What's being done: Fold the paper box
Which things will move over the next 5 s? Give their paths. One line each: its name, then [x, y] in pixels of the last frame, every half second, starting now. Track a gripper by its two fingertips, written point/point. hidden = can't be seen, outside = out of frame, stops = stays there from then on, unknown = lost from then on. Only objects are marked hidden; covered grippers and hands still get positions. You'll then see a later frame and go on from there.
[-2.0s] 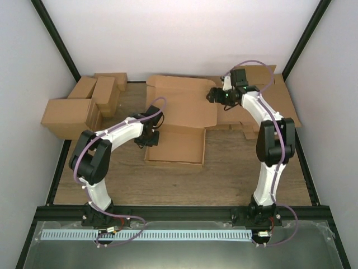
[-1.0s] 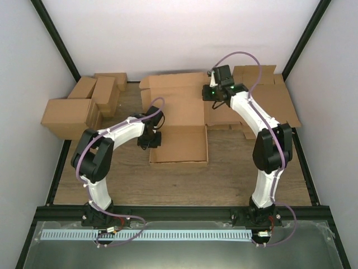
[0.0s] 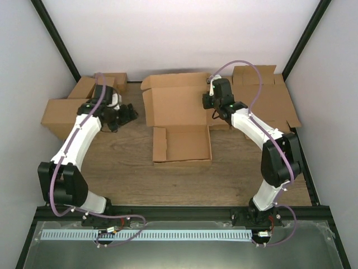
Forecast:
brown cardboard box with hinged lid: [178, 118] [178, 118] [178, 118] [179, 116] [182, 109] [176, 106] [173, 110] [174, 118] [176, 126] [174, 137] [178, 143]
robot's left gripper: [124, 123]/[138, 115] [132, 98]/[141, 92] [141, 98]/[147, 96] [147, 99]/[148, 99] [157, 86]/[157, 86] [143, 87]/[143, 87] [145, 100]/[145, 100] [146, 109]/[146, 109] [151, 121]/[151, 121] [149, 138]/[152, 137] [138, 144]/[155, 137]
robot's right gripper: [208, 94]/[208, 94] [206, 95]/[206, 94] [206, 94]/[206, 94] [206, 93]/[207, 93] [212, 85]/[213, 85] [202, 80]/[202, 80] [198, 89]/[198, 89] [199, 96]/[199, 96] [201, 106]/[201, 106] [200, 121]/[200, 121] [202, 126]/[202, 126]

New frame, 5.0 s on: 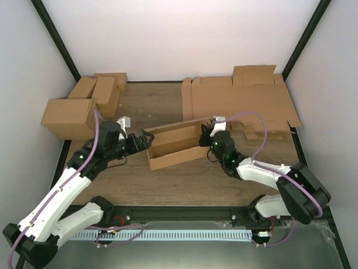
brown cardboard box with hinged lid: [178, 143] [176, 148] [172, 152] stops
robot's left gripper: [138, 143]/[154, 137] [145, 118]/[161, 114] [165, 148]/[177, 147] [166, 152]/[178, 151] [160, 150]/[175, 147] [147, 171]/[159, 160] [148, 173]/[158, 162] [148, 170]/[158, 160] [146, 157]/[156, 150] [139, 161]/[152, 155] [144, 161]/[151, 156]
robot's right gripper: [202, 126]/[203, 126] [202, 131]/[202, 131] [201, 147]/[208, 145] [204, 154]/[216, 152] [197, 126]/[211, 126] [191, 133]/[199, 133] [190, 141]/[198, 141] [190, 143]/[195, 144] [194, 147]/[201, 148] [197, 156]/[205, 156] [195, 156]/[201, 156]

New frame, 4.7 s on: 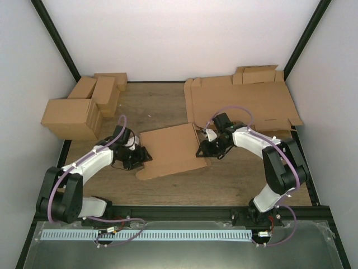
brown cardboard box with hinged lid: [171, 151] [169, 154] [174, 160] [177, 153] [176, 149] [175, 145] [175, 151] [175, 155] [176, 149] [177, 147] [176, 146]
robot's left gripper: [142, 164]/[152, 159] [142, 164]/[151, 155] [142, 164]/[148, 146] [145, 156]/[146, 136] [144, 146]/[147, 125] [143, 147]/[146, 134] [142, 148]/[145, 141] [144, 157]/[146, 152] [145, 146]/[146, 143] [144, 144]/[144, 141] [145, 141]/[146, 138]
robot's right gripper: [196, 156]/[202, 156] [194, 158]/[202, 160] [196, 153]/[207, 162] [201, 135]/[210, 149] [199, 126]/[208, 141] [200, 128]/[207, 138] [200, 145]/[206, 152] [200, 156]/[207, 162] [203, 144]/[208, 149] [205, 138]/[209, 145] [204, 139]/[209, 147]

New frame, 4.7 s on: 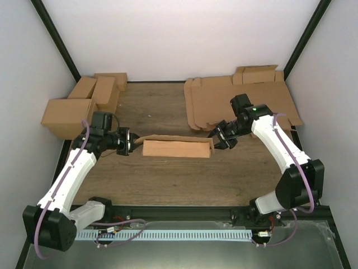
brown cardboard box with hinged lid: [177, 146] [175, 145] [174, 143] [172, 142] [172, 142] [172, 141] [172, 141] [172, 141] [172, 142] [173, 144] [173, 145]
robot's left gripper: [144, 142]/[144, 140] [145, 141]/[146, 135] [135, 140]/[142, 129] [121, 133]/[137, 121] [129, 125]/[141, 123] [127, 127]/[139, 128] [131, 127]/[138, 128] [133, 127]/[138, 128] [139, 131]/[139, 131] [141, 133]/[141, 133] [140, 133]/[141, 133]
robot's right gripper: [205, 140]/[209, 147] [204, 137]/[209, 146] [203, 133]/[207, 142] [201, 131]/[206, 139] [201, 129]/[205, 137] [200, 128]/[205, 136] [200, 128]/[205, 136] [200, 128]/[205, 136] [200, 127]/[205, 135] [201, 126]/[210, 138] [187, 96]/[205, 94]

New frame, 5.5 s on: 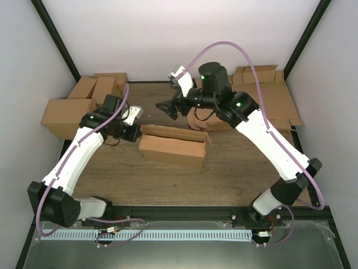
robot's left gripper: [140, 134]/[141, 134] [140, 134]/[141, 134] [140, 135]/[141, 135] [141, 135]/[141, 135] [141, 136]/[141, 136] [141, 137]/[141, 137] [142, 135]/[143, 135] [142, 139]/[143, 139] [144, 143]/[144, 143] [143, 146]/[143, 146] [141, 140]/[141, 140]
robot's right gripper: [156, 106]/[170, 86] [156, 138]/[164, 115] [164, 144]/[172, 122] [166, 150]/[174, 128] [168, 154]/[175, 133] [169, 153]/[175, 133] [170, 150]/[175, 132] [170, 151]/[175, 132] [170, 150]/[176, 131] [170, 145]/[176, 126] [175, 123]/[192, 105]

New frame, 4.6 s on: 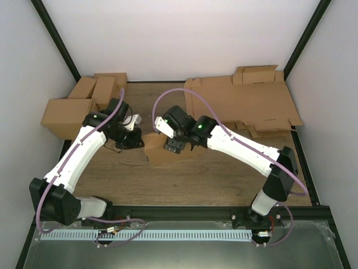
brown cardboard box with hinged lid: [175, 146] [174, 142] [173, 138] [173, 138] [173, 137] [173, 137] [173, 138] stops
robot's left gripper: [142, 146]/[143, 146] [141, 138]/[141, 138] stops
robot's right gripper: [168, 144]/[176, 123] [188, 115]/[206, 103] [202, 125]/[214, 122] [204, 120]/[214, 117] [205, 118]/[206, 118] [204, 123]/[204, 123] [204, 129]/[204, 129] stops

